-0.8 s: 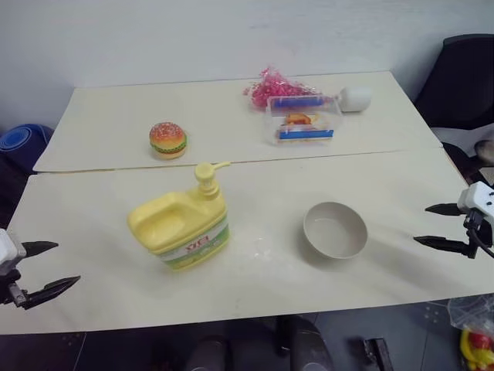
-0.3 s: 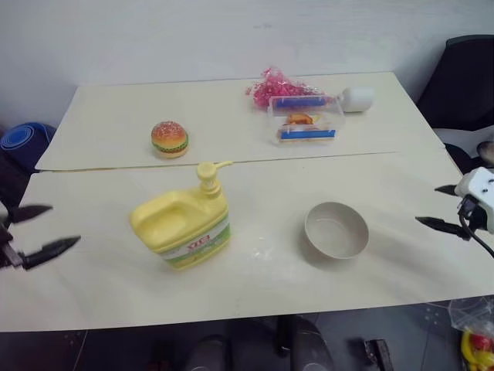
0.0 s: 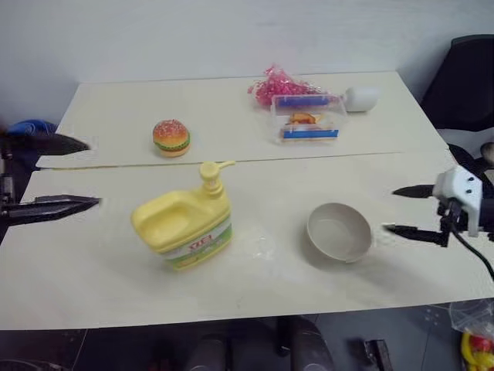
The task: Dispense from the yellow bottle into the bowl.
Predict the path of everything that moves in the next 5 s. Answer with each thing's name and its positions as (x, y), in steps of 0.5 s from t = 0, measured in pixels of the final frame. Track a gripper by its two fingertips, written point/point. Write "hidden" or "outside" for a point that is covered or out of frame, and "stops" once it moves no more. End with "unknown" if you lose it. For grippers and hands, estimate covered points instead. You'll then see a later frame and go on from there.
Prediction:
beige bowl: (336, 230) (336, 230) (336, 230) (320, 196) (294, 173) (259, 158) (242, 149) (241, 150) (240, 153) (240, 159) (241, 163)
left gripper: (90, 148)/(101, 200) (172, 232)/(153, 293) (183, 222)/(164, 281) (169, 156)/(170, 209) (175, 140)/(181, 176) (194, 157)/(196, 170) (202, 163)/(202, 166) (203, 161)/(203, 164) (203, 162)/(202, 165) (202, 165)/(201, 168) (201, 166)/(201, 169)
right gripper: (391, 193)/(382, 226) (340, 239)/(342, 272) (325, 246)/(325, 267) (316, 215)/(311, 228) (295, 194)/(289, 205) (267, 180)/(263, 193) (254, 171)/(251, 185) (254, 173)/(251, 187) (254, 177)/(251, 191) (254, 182)/(252, 196) (254, 185)/(252, 199)

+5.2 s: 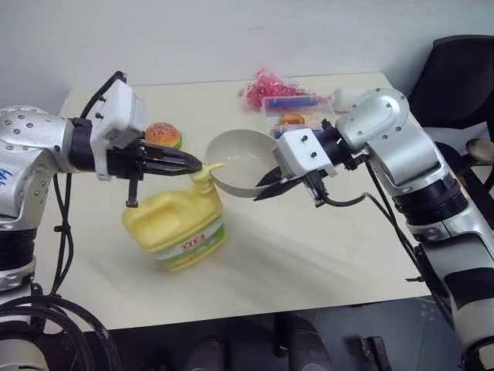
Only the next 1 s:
beige bowl: (242, 163) (284, 188) (299, 206)
left gripper: (202, 165)/(202, 169) (127, 148)/(134, 197) (114, 162)/(124, 213)
right gripper: (255, 186)/(253, 200) (286, 206)/(280, 218) (289, 207)/(288, 235)

